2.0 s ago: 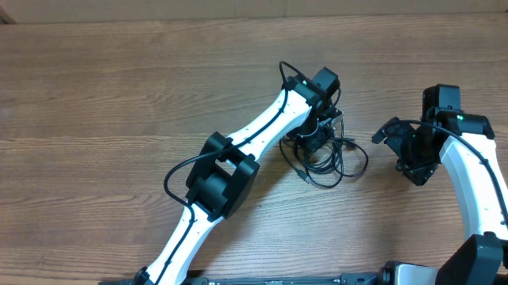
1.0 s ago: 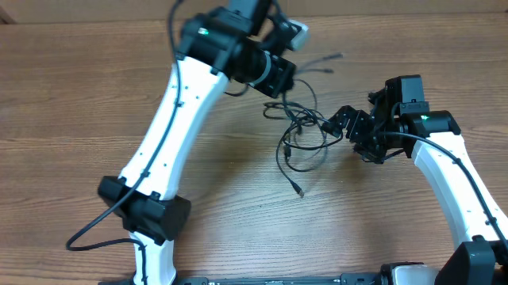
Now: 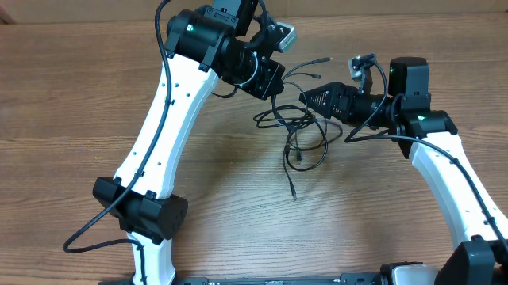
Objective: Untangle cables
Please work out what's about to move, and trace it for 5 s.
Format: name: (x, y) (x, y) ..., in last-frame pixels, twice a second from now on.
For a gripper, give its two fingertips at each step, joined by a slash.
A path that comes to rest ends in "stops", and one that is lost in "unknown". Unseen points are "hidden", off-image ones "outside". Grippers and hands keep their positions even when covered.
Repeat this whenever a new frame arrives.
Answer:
tangled black cables: (298, 127) (271, 119) (288, 124) (305, 136) (319, 150) (319, 150) (320, 150) (321, 152) (322, 154) (298, 141) (235, 101)
robot's left gripper: (281, 89)/(281, 89) (266, 81)/(266, 81) (291, 87)/(292, 87) (283, 92)/(283, 92) (264, 86)/(276, 91) (261, 98)/(282, 106) (258, 116)/(281, 125) (273, 116)/(295, 131) (281, 141)/(282, 141) (255, 117)/(255, 117) (258, 57)/(258, 57)
robot's right gripper: (302, 99)/(320, 105) (298, 103)/(316, 110) (302, 100)/(326, 109) (361, 130)/(390, 157) (359, 132)/(390, 158) (354, 140)/(388, 162) (353, 140)/(387, 162) (353, 141)/(387, 164) (353, 141)/(387, 164) (353, 142)/(387, 164) (315, 123)/(344, 136)

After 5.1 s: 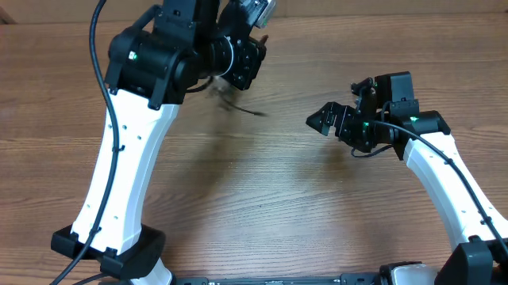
tangled black cables: (222, 93) (301, 119) (291, 127) (296, 128) (306, 127) (305, 128) (289, 132) (276, 135) (276, 137) (276, 138) (271, 135)
robot's left gripper: (263, 56)/(263, 56) (290, 55)/(290, 55) (303, 55)/(303, 55) (310, 45)/(310, 45) (230, 19)/(230, 19) (184, 28)/(196, 32) (231, 70)/(254, 79) (241, 83)/(264, 95) (251, 83)/(274, 93) (276, 98)/(280, 100) (253, 87)/(253, 87)
robot's right gripper: (309, 123)/(337, 135) (306, 116)/(331, 124) (308, 117)/(327, 127) (301, 122)/(317, 128) (353, 145)/(353, 146) (295, 116)/(295, 116) (284, 119)/(285, 119) (283, 119)/(283, 119) (282, 119)/(283, 119) (282, 120)/(283, 119) (309, 144)/(313, 145)

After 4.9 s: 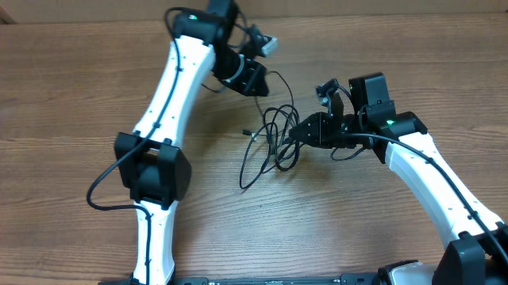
tangled black cables: (273, 138) (253, 123) (227, 106) (230, 116) (238, 141) (238, 141) (236, 138) (235, 136) (234, 135) (241, 139) (255, 155)
robot's left gripper: (267, 92)/(267, 92) (187, 62)/(187, 62) (203, 48)/(203, 48) (238, 55)/(238, 55) (246, 52)/(246, 52) (245, 34)/(245, 34) (240, 27)/(240, 27) (240, 31)/(240, 31) (244, 31)/(244, 31) (259, 29)/(259, 29) (249, 23)/(249, 23)
robot's right gripper: (292, 133)/(295, 134) (359, 149)/(365, 152) (291, 118)/(313, 122) (276, 124)/(296, 124) (258, 124)/(277, 120) (255, 136)/(270, 136) (259, 150)/(274, 152) (250, 131)/(265, 128) (243, 115)/(255, 107) (233, 120)/(249, 113) (274, 139)/(276, 139)

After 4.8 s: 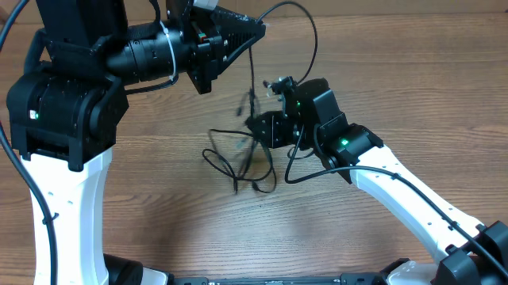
tangled black cables: (246, 146) (268, 168) (258, 160) (257, 149) (265, 132) (270, 122) (273, 130) (276, 138) (281, 143) (289, 145) (295, 146)
robot's left gripper: (260, 28)/(260, 28) (189, 9)/(189, 9) (173, 30)/(175, 30) (201, 53)/(216, 54) (210, 59)/(234, 61) (223, 61)/(248, 66) (243, 77)/(263, 82) (259, 83)/(277, 91) (235, 90)/(256, 94) (208, 119)/(231, 122) (202, 118)/(233, 118)
robot's right gripper: (253, 125)/(258, 124) (293, 142)/(294, 142) (271, 130)/(272, 130) (266, 111)/(266, 111) (290, 78)/(290, 78) (288, 72)/(288, 72) (288, 72)/(288, 72) (293, 62)/(293, 62) (337, 105)/(337, 105) (355, 137)/(355, 137) (359, 146)/(359, 146)

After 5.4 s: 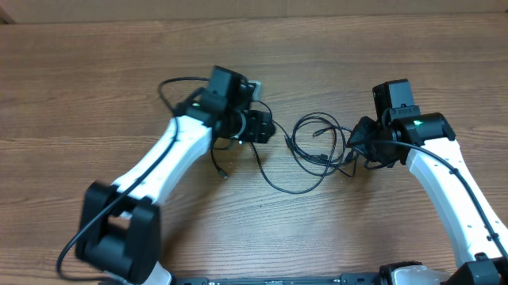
tangled black cables: (295, 146) (297, 146) (295, 146) (276, 141) (257, 136) (248, 134) (252, 135) (256, 136) (260, 139) (265, 140) (271, 141)
robot's left gripper: (252, 128)/(276, 130) (286, 134)/(306, 142) (289, 131)/(289, 131) (198, 75)/(198, 74) (160, 82)/(160, 82) (154, 85)/(154, 85) (186, 82)/(186, 82) (230, 94)/(230, 94) (248, 99)/(248, 99) (275, 117)/(275, 117) (278, 117)/(278, 118)
robot's right gripper: (359, 146)/(359, 146) (359, 148)/(359, 148) (361, 149)/(361, 149) (389, 156)/(389, 156) (414, 157)/(414, 157) (438, 155)/(438, 155) (353, 116)/(381, 128) (315, 121)/(343, 122) (293, 116)/(319, 109) (273, 111)/(293, 101) (301, 110)/(301, 110)

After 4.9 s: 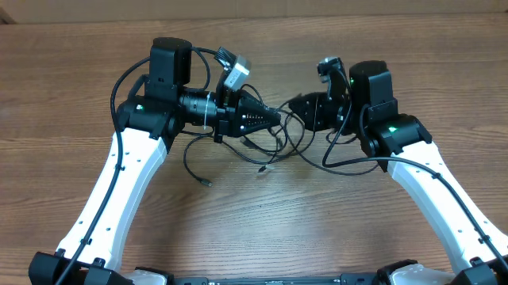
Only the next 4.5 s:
tangled black cables: (269, 141) (275, 142) (275, 141) (275, 146) (277, 143) stops
robot's left gripper: (278, 119)/(278, 119) (273, 117)/(274, 117) (261, 116)/(263, 117) (256, 112)/(262, 116) (250, 110)/(264, 117) (264, 107)/(283, 115) (285, 95)/(303, 94) (304, 103)/(322, 95) (305, 96)/(321, 85) (315, 88)/(323, 81)
robot's right gripper: (295, 105)/(296, 105) (322, 125)/(322, 125) (312, 118)/(312, 118) (282, 93)/(282, 93) (313, 120)/(321, 121) (356, 127)/(373, 134) (355, 133)/(374, 141) (356, 136)/(374, 144) stops

